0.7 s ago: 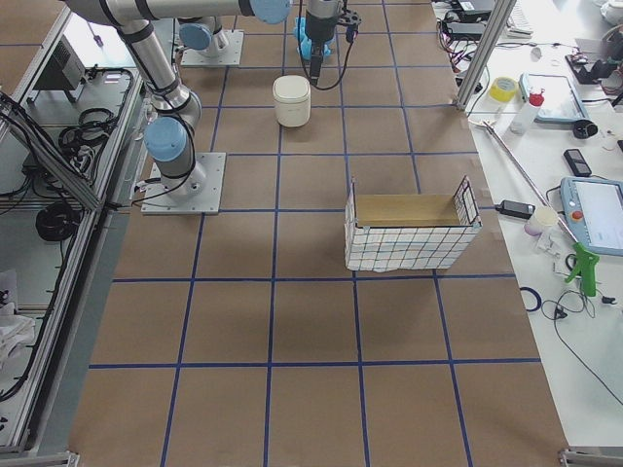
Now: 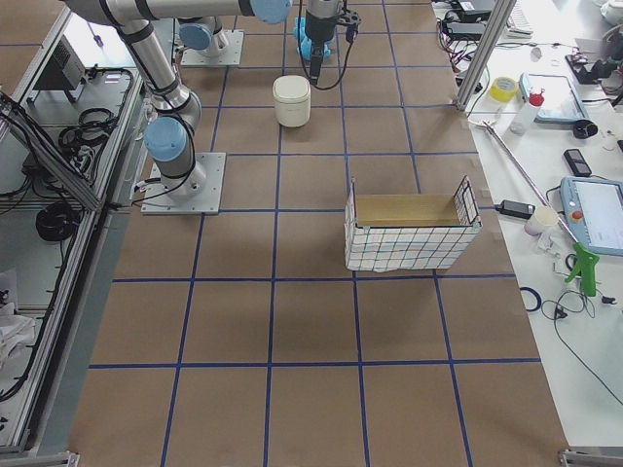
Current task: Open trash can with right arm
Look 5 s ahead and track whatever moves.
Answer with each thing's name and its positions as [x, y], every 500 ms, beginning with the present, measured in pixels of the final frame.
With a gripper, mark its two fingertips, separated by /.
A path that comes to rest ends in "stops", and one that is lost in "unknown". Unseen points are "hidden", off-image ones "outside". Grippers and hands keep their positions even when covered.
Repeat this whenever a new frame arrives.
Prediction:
black robot gripper: [313, 85]/[315, 84] [314, 83]/[316, 83] [315, 82]/[317, 81] [315, 82]/[317, 81] [315, 82]/[317, 81] [315, 82]/[317, 81] [315, 81]/[317, 80] [313, 79]/[315, 78] [311, 78]/[313, 77] [307, 78]/[309, 77] [301, 81]/[303, 80]

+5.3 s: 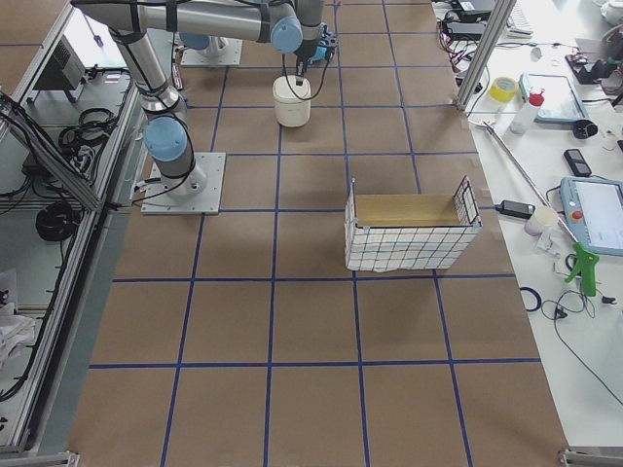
black robot gripper: [298, 85]/[300, 84] [294, 91]/[296, 90] [291, 94]/[293, 93] [288, 96]/[290, 95] [293, 92]/[295, 91] [304, 83]/[306, 82] [315, 75]/[317, 74] [320, 76]/[323, 75] [323, 82]/[326, 81] [325, 86]/[328, 85] [325, 87]/[327, 86]

